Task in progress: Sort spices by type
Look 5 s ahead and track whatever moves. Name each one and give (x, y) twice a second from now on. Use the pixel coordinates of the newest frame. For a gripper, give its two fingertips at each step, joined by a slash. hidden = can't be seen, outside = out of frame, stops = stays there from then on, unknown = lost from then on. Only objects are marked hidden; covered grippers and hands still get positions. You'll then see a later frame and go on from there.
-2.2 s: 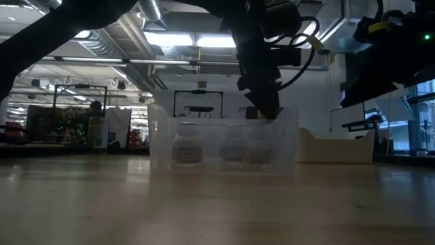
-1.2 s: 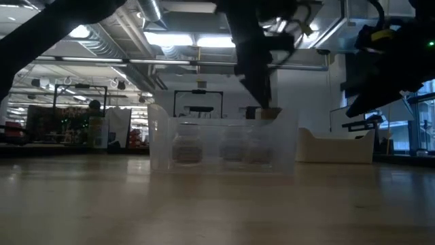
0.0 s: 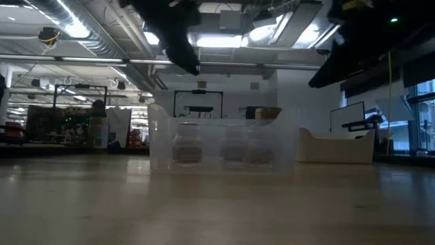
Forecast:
tall spice jar with tan lid: (268, 134) (268, 134) (268, 134) (268, 134) (268, 134) (268, 134) (283, 108) (292, 120) (300, 131) (302, 137) (302, 137)
robot's left gripper: (198, 74)/(198, 65) (177, 94)/(175, 88) (179, 99)/(175, 95) (181, 97)/(177, 94) (181, 97)/(177, 94) stops
robot's right gripper: (311, 85)/(316, 86) (276, 78)/(281, 81) (262, 72)/(270, 77) (255, 89)/(265, 99) (262, 114)/(272, 118) (260, 121)/(268, 124) (273, 93)/(281, 96) (295, 92)/(307, 90) (294, 118)/(307, 117) (291, 128)/(305, 127) (290, 121)/(306, 119)

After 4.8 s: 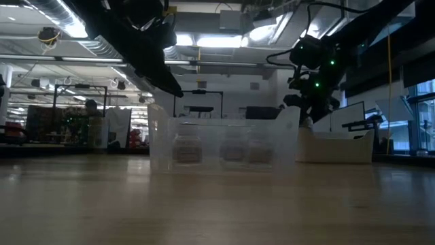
robot's left gripper: (182, 96)/(180, 91) (182, 96)/(180, 91) (186, 91)/(182, 83) (197, 73)/(192, 55) (217, 76)/(211, 52) (232, 63)/(228, 25) (232, 61)/(231, 23) (233, 62)/(233, 27) stops
robot's right gripper: (291, 129)/(307, 127) (293, 102)/(307, 101) (299, 79)/(308, 82) (331, 59)/(331, 73) outside/(410, 49) outside outside outside outside outside outside

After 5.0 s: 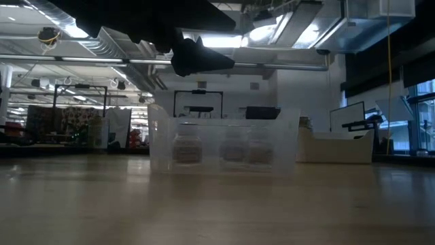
tall jar of beige spice: hidden (383, 54) (348, 69) (335, 92) (332, 119) (329, 135) stops
robot's left gripper: (233, 62)/(233, 27) (228, 61)/(226, 39) (204, 65)/(201, 53) (192, 83)/(192, 80) (187, 92)/(188, 93) (186, 93)/(188, 95) (186, 93)/(188, 95) (184, 94)/(189, 94) (152, 87)/(166, 92) (122, 91)/(140, 97) (108, 97)/(124, 106)
robot's right gripper: outside (394, 33)/(389, 38) (343, 54)/(348, 53) (330, 81)/(336, 78) (329, 108)/(336, 107) (325, 126)/(332, 124) (323, 122)/(330, 120) (308, 89)/(317, 90) (283, 68)/(288, 69) (286, 89)/(289, 85) (289, 96)/(291, 91)

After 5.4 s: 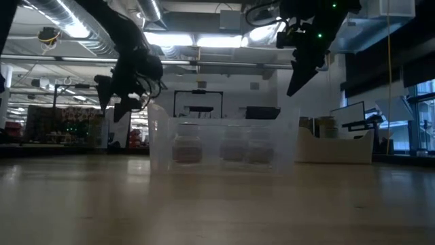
tall spice jar with white label: (99, 135) (99, 135) (97, 135) (103, 135) (110, 135) (112, 135) (113, 134) (116, 133) (109, 135) (109, 135) (124, 129)
robot's left gripper: (103, 109)/(115, 121) (103, 111)/(112, 124) (98, 119)/(105, 133) (106, 120)/(113, 133) (116, 116)/(124, 126) (114, 108)/(124, 115) (114, 118)/(125, 120) (115, 119)/(127, 121) (111, 117)/(122, 120) (107, 121)/(118, 124) (111, 121)/(118, 123)

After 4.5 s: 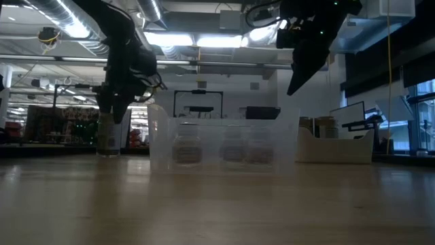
tall spice jar with white label: (109, 135) (124, 129) (140, 123) (164, 116) (199, 113) (220, 126) (227, 133) (230, 134) (232, 134) stops
robot's left gripper: (107, 121)/(118, 124) (111, 121)/(118, 123) (130, 113)/(136, 114) (163, 101)/(169, 100) (197, 97)/(203, 96) (220, 112)/(227, 110) (226, 118)/(234, 116) (231, 117)/(240, 115) (222, 81)/(229, 77) (186, 76)/(191, 75) (161, 98)/(166, 96)
robot's right gripper: (290, 94)/(290, 95) (292, 98)/(292, 99) (300, 110)/(300, 110) (309, 101)/(308, 102) (320, 92)/(318, 89) (323, 109)/(322, 102) (323, 109)/(322, 102) (323, 109)/(322, 102) (319, 106)/(318, 103) (282, 77)/(283, 78) (250, 70)/(256, 76)

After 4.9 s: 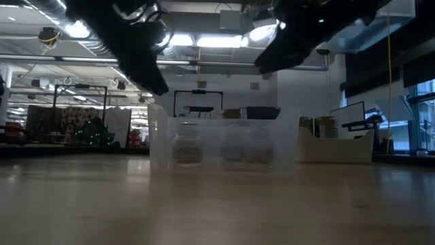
tall spice jar with white label: (235, 135) (235, 135) (235, 135) (247, 114) (260, 93) (311, 64) (328, 87) (338, 116) (338, 131) stops
robot's left gripper: (162, 93)/(168, 91) (161, 107)/(166, 106) (163, 105)/(168, 103) (163, 105)/(168, 103) (164, 104)/(169, 102) stops
robot's right gripper: (256, 66)/(261, 73) (231, 85)/(239, 90) (227, 118)/(235, 118) (227, 122)/(233, 122) (251, 83)/(256, 83) (301, 57)/(310, 51) (318, 82)/(329, 75) (325, 108)/(339, 103) (325, 122)/(341, 118) (324, 126)/(340, 122) (324, 126)/(340, 122)

